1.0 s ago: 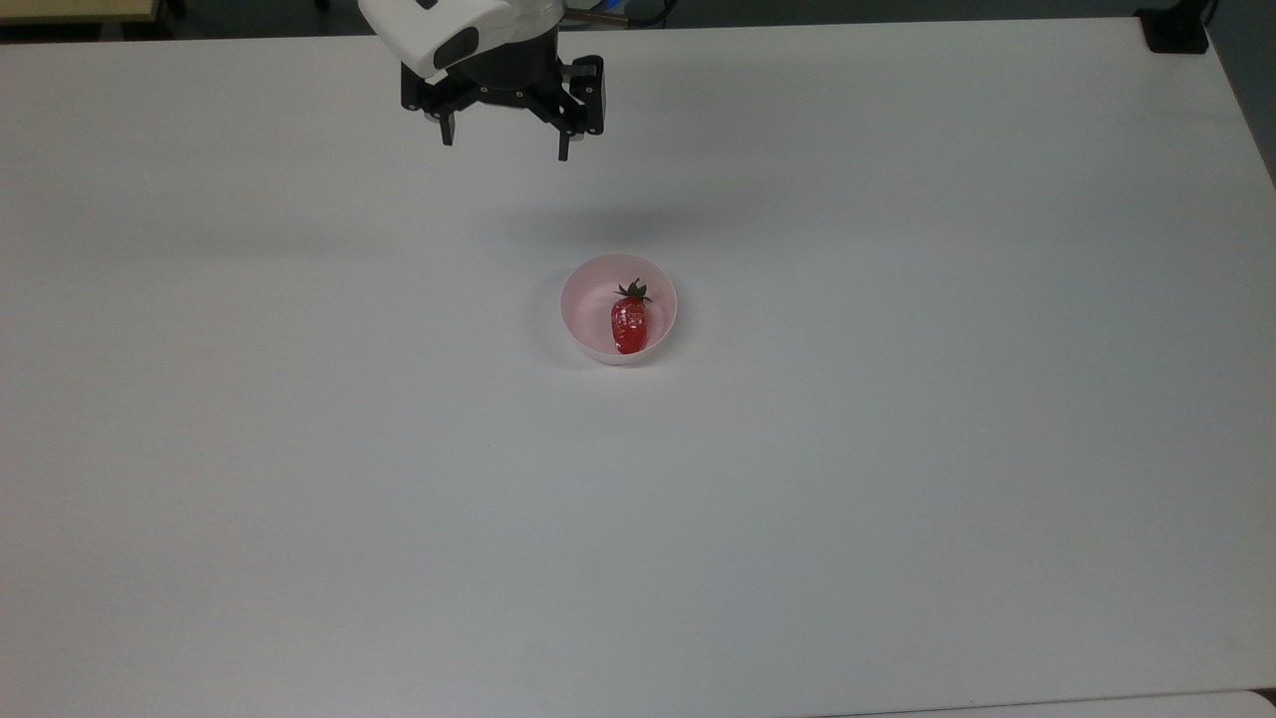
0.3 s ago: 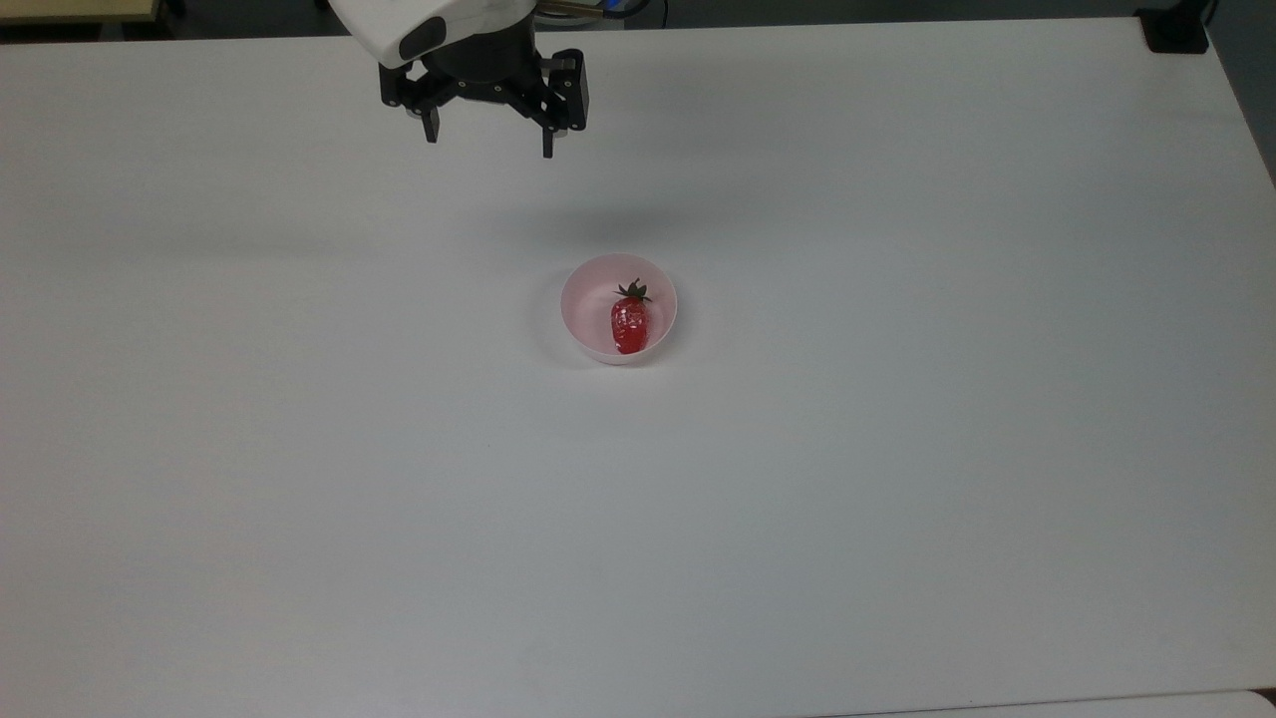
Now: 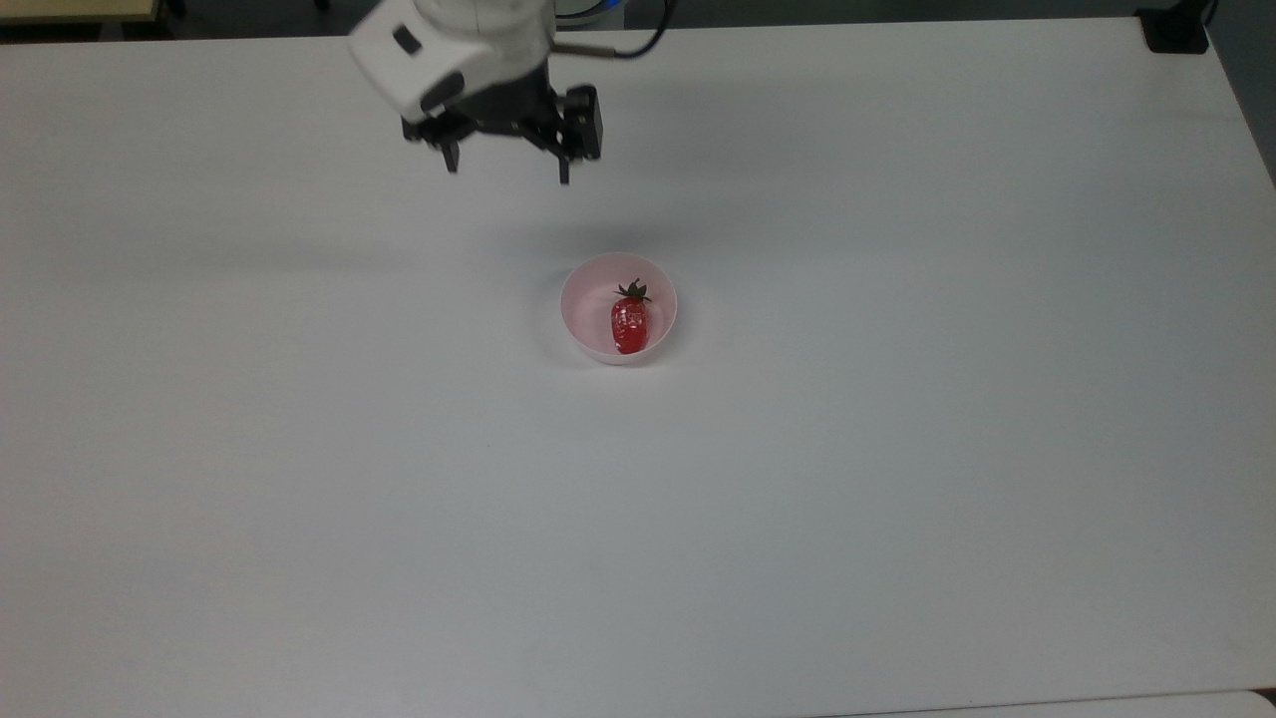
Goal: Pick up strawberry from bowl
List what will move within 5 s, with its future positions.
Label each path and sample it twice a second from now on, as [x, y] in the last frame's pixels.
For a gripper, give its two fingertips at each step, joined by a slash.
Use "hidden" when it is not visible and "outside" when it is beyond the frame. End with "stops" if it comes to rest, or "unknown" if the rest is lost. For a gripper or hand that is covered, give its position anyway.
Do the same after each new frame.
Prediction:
red strawberry: [630, 321] [630, 321] [630, 321] [632, 319] [632, 319] [632, 319] [632, 319] [632, 319] [624, 318] [606, 310] [478, 325]
gripper: [460, 165]/[560, 174] [562, 258]/[651, 257] [607, 305]/[681, 304] [610, 317]/[669, 317] [615, 323]/[680, 324] [612, 298]/[684, 300] [578, 299]/[647, 300] [589, 316]/[652, 316] [605, 327]/[642, 328] [600, 309]/[638, 310] [487, 315]/[526, 316]

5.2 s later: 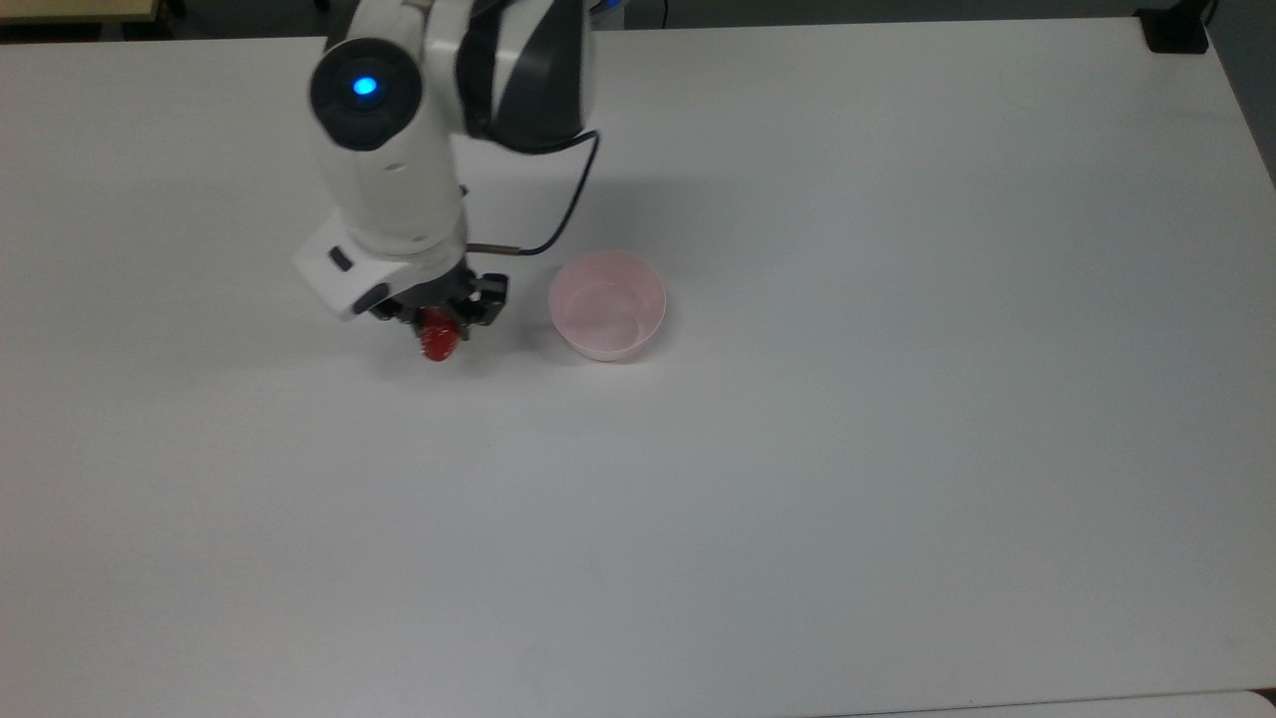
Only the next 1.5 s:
red strawberry: [439, 329] [423, 355] stops
gripper: [429, 332]/[468, 334] [403, 348]/[464, 352] [366, 261]/[464, 269] [408, 111]/[513, 128]

